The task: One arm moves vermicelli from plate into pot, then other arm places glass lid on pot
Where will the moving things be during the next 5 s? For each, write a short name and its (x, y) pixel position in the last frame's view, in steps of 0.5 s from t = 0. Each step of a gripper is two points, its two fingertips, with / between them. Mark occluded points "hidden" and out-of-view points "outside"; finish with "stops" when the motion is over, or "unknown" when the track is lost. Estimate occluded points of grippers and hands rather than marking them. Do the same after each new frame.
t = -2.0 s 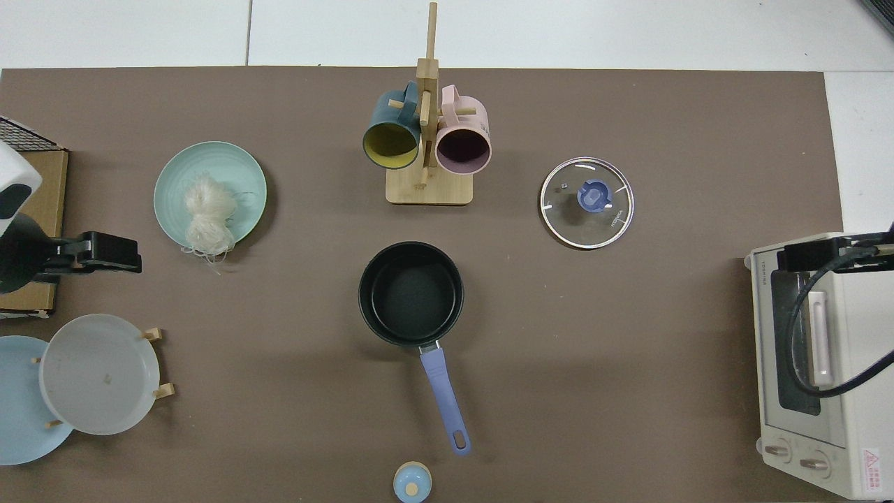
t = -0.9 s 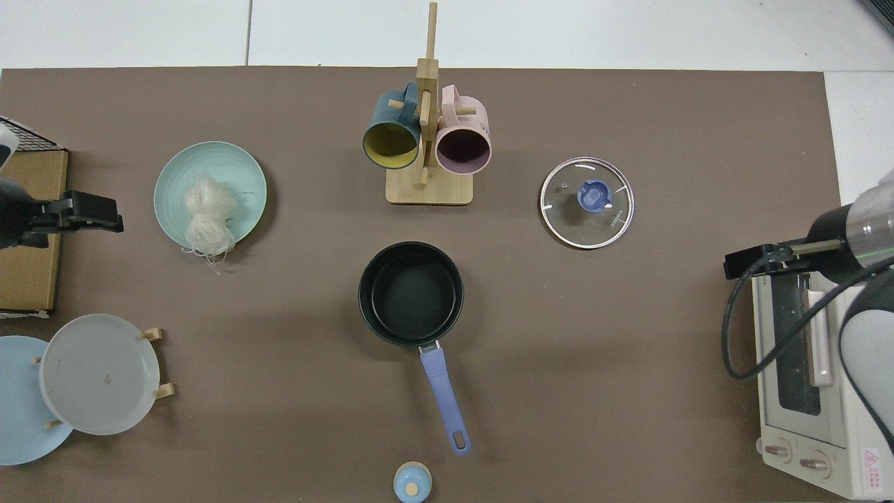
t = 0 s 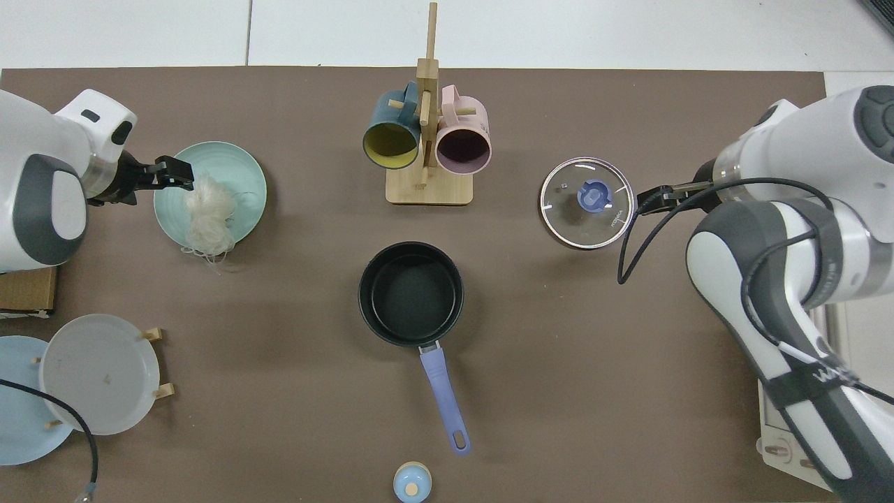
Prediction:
white vermicelli bundle: (210, 218) (210, 218) (208, 218) (180, 200) (302, 275) (385, 302) (414, 305) (414, 303) (413, 299) (413, 291) (411, 288)
glass lid with blue knob: (587, 203) (587, 203) (587, 203) (587, 203) (587, 203) (587, 203) (587, 200) (602, 184) (617, 204) (592, 251) (497, 292)
robot's left gripper: (210, 188)/(159, 202) (239, 210)/(192, 224) (225, 210)/(201, 218) (202, 203)/(177, 214) (313, 259)/(287, 268) (396, 287)/(372, 294) (429, 290)/(406, 296) (426, 288)/(405, 293) (432, 279)/(383, 295) (373, 260)/(316, 277) (200, 245)/(132, 261)
robot's right gripper: (689, 196)/(634, 201) (642, 186)/(591, 190) (619, 187)/(571, 191) (620, 192)/(573, 197) (618, 196)/(571, 201) (612, 198)/(575, 202) (603, 198)/(581, 202) (621, 180)/(596, 183) (645, 214)/(618, 218) (624, 264)/(596, 267) (499, 300)/(471, 299)

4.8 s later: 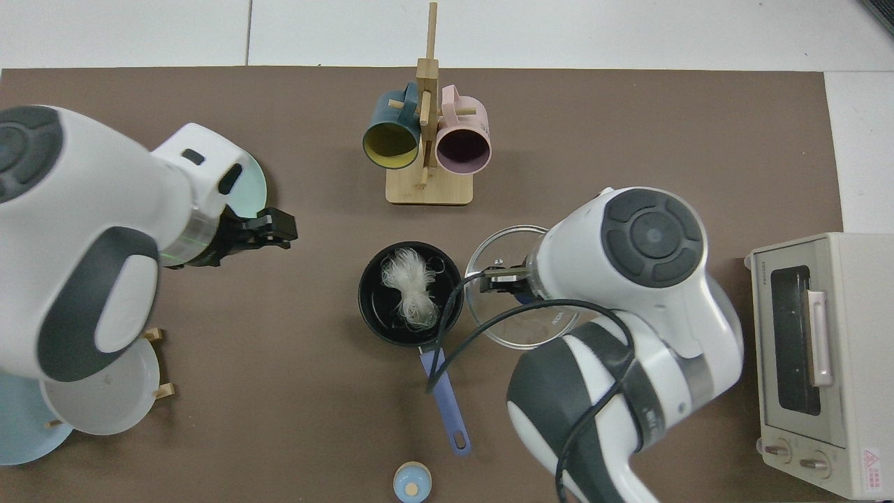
glass lid with blue knob: (525, 286) (450, 300) (409, 296) stops
robot's left gripper: (269, 240)/(203, 257) (135, 254)/(65, 265) (133, 263)/(61, 272) (134, 256)/(60, 264) (139, 249)/(65, 256) stops
robot's right gripper: (534, 290)/(505, 289) (445, 295)/(418, 291) (422, 292)/(397, 287) (419, 288)/(394, 284) (420, 291)/(395, 286) (422, 292)/(398, 287) (424, 294)/(399, 289) (430, 295)/(395, 287) (443, 297)/(390, 285) (459, 277)/(396, 266) (642, 210)/(573, 206)

